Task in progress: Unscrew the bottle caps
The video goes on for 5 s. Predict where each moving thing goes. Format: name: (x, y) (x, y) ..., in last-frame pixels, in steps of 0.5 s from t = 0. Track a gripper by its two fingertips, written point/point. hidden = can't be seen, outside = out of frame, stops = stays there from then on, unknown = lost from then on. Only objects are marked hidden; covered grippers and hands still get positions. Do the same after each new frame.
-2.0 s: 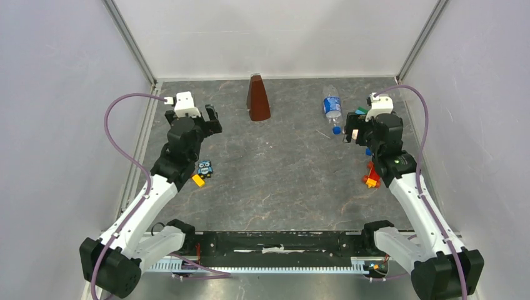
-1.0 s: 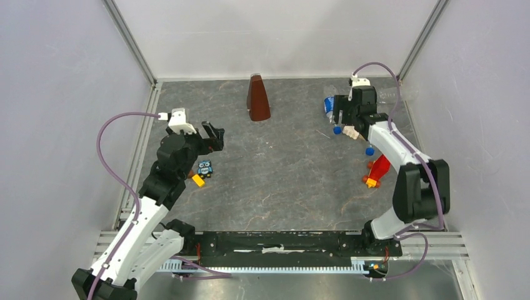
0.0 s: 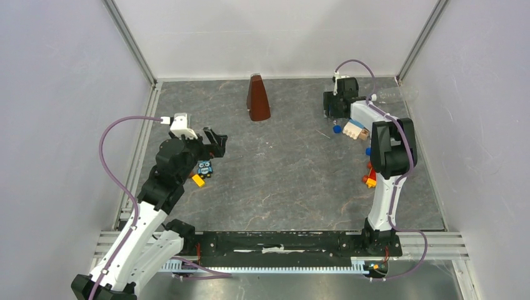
clear bottle with blue label and blue cap: (333, 109) (324, 126) (315, 143) (302, 158) (283, 170) (276, 174) (275, 172) (274, 172) (273, 173) stops
robot's left gripper: (203, 137)/(225, 135) (207, 146)/(228, 144) (217, 156)/(235, 154) (223, 164)/(239, 163) (232, 171)/(249, 170) (239, 173)/(256, 174) (237, 173)/(253, 174) (233, 176)/(250, 176) (235, 177)/(254, 176) (250, 156)/(269, 158) (257, 161)/(268, 163)
robot's right gripper: (328, 114)/(343, 114) (325, 117)/(334, 116) (317, 161)/(325, 159) (307, 172)/(314, 168) (293, 180)/(297, 172) (292, 196)/(299, 182) (291, 192)/(298, 181) (293, 192)/(300, 183) (295, 197)/(303, 189) (294, 199)/(301, 193) (292, 197)/(298, 193)

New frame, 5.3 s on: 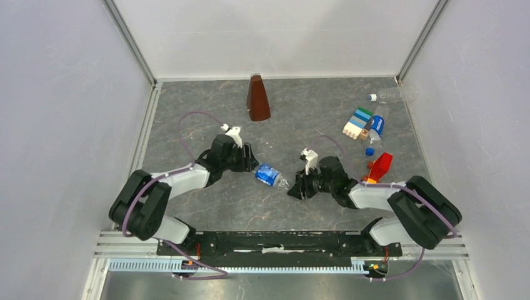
robot's left gripper: (248, 163)/(259, 164) (240, 168)/(251, 166) (237, 181)/(251, 180) (254, 146)/(267, 150) (271, 167)/(282, 178) (269, 170)/(278, 178) (273, 177)/(279, 186) (274, 181)/(278, 189) (275, 170)/(286, 189) (266, 162)/(281, 178) (276, 153)/(284, 175)
robot's right gripper: (288, 191)/(294, 187) (284, 179)/(294, 173) (287, 176)/(296, 174) (292, 167)/(303, 166) (294, 169)/(304, 168) (295, 167)/(304, 166) (299, 164)/(303, 163) (299, 166)/(301, 165) (300, 170)/(302, 168) (302, 174)/(305, 171) (302, 175)/(305, 172)

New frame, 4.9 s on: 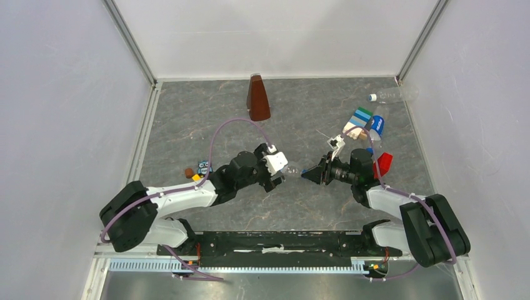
clear bottle with blue label and blue cap: (273, 171) (274, 172) (275, 172) (274, 175) (273, 181) (273, 186) (273, 188) (272, 185) (269, 182) (267, 178) (267, 178)
robot's left gripper: (272, 156)/(283, 176) (280, 161)/(281, 182) (281, 163)/(282, 179) (277, 171)/(278, 179) (275, 183)/(278, 191) (278, 185)/(280, 193) (279, 183)/(283, 198) (276, 185)/(279, 196) (274, 185)/(277, 194) (267, 179)/(270, 188) (268, 178)/(270, 187)

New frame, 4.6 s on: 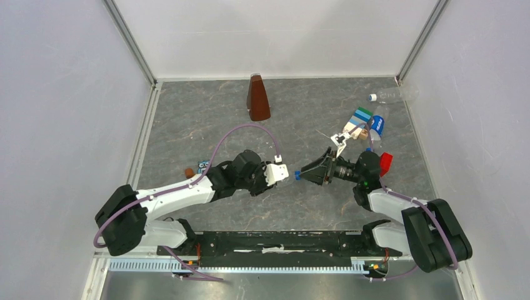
clear bottle with blue label and blue cap: (267, 177) (267, 178) (267, 177) (267, 177) (268, 185) (270, 192) (269, 184) (268, 174) stops
robot's left gripper: (268, 178)/(270, 188) (267, 177)/(269, 187) (268, 175)/(270, 185) (268, 175)/(271, 185) (270, 186)/(271, 196) (273, 193)/(273, 202) (272, 189)/(272, 198) (264, 167)/(268, 176) stops
robot's right gripper: (299, 174)/(301, 169) (296, 175)/(298, 170) (296, 177)/(298, 171) (297, 175)/(298, 172) (298, 188)/(299, 182) (300, 194)/(300, 186) (300, 189)/(302, 181) (297, 170)/(303, 158) (295, 164)/(298, 159) (296, 165)/(297, 162) (296, 167)/(297, 164)

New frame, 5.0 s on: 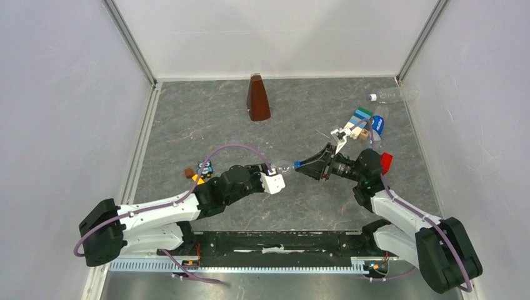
robot's left gripper: (267, 164)/(270, 174) (269, 173)/(272, 182) (273, 184)/(273, 193) (270, 183)/(271, 193) (266, 170)/(269, 180) (268, 165)/(272, 174) (268, 163)/(272, 172) (267, 163)/(271, 172) (269, 173)/(272, 183) (269, 182)/(271, 191) (262, 170)/(266, 179)
robot's right gripper: (296, 167)/(297, 164) (298, 177)/(299, 172) (302, 186)/(302, 178) (301, 186)/(308, 165) (302, 163)/(312, 150) (297, 162)/(301, 157) (298, 164)/(301, 160) (298, 166)/(299, 163) (299, 173)/(300, 168) (300, 179)/(302, 171) (299, 171)/(305, 159)

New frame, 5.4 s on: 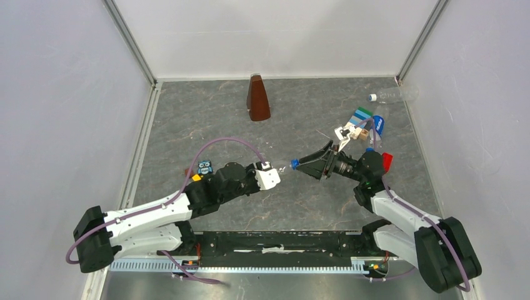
robot's left gripper: (264, 168)/(267, 177) (265, 167)/(269, 176) (269, 171)/(272, 180) (273, 187)/(273, 195) (270, 178)/(271, 187) (266, 173)/(269, 182) stops
robot's right gripper: (296, 166)/(299, 160) (297, 164)/(297, 162) (300, 171)/(301, 166) (302, 181)/(303, 175) (301, 184)/(304, 169) (301, 169)/(305, 158) (299, 165)/(301, 158) (298, 168)/(300, 162) (300, 173)/(301, 163) (299, 171)/(301, 163) (299, 167)/(300, 162)

